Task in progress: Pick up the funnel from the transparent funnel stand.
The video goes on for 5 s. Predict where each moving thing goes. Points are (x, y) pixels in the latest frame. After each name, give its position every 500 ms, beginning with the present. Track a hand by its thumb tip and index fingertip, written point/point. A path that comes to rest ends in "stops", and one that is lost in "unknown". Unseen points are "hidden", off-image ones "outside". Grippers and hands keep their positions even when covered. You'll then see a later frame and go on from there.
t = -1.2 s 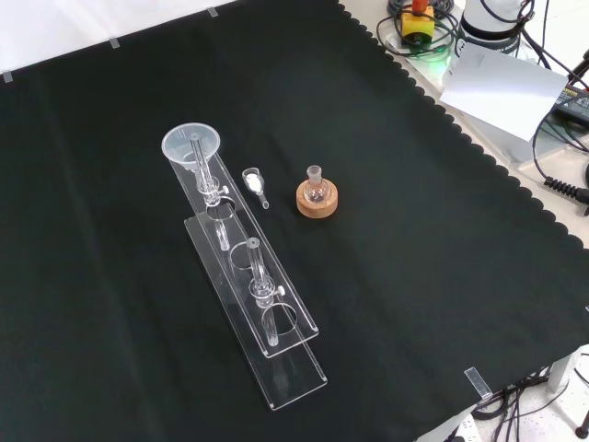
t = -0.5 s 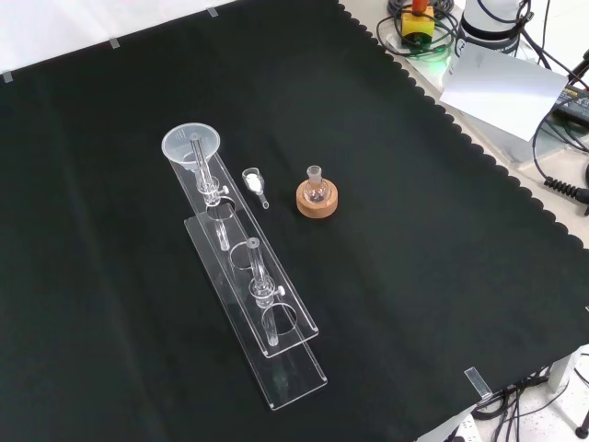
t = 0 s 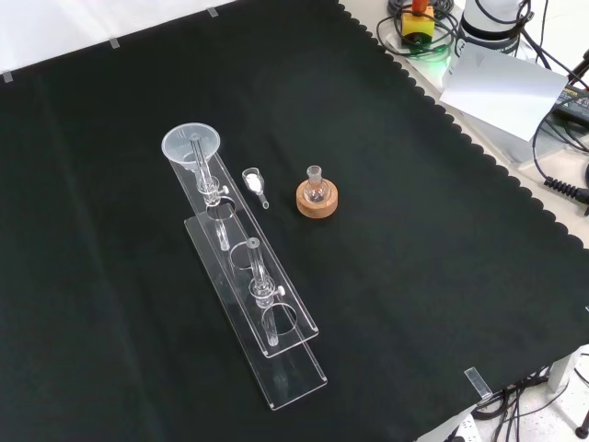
white five-fingered robot hand: outside outside (230, 40)/(160, 28) (228, 60)/(155, 50) (230, 92)/(151, 86) (235, 122)/(151, 121) (239, 141)/(150, 144) (243, 144)/(149, 152) (244, 145)/(148, 157) stops

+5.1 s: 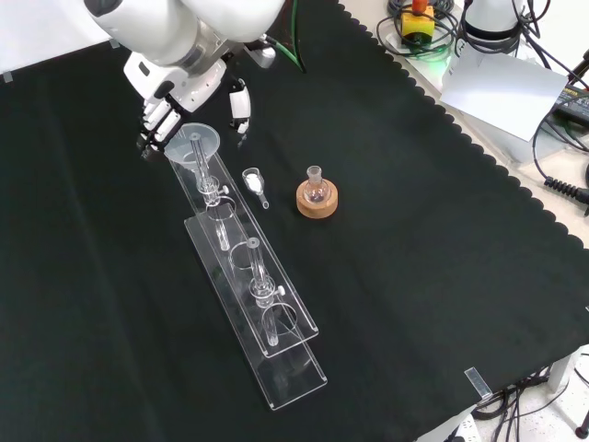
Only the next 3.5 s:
translucent plastic funnel: (192, 150) (192, 150) (192, 150) (192, 150) (193, 149) (195, 139) (193, 109) (202, 86)
white five-fingered robot hand: (240, 145)/(147, 157) (238, 147)/(146, 159) (237, 148)/(147, 161) (235, 150)/(147, 164) (233, 152)/(148, 165) (231, 148)/(154, 159) (227, 123)/(151, 127) (231, 102)/(156, 99)

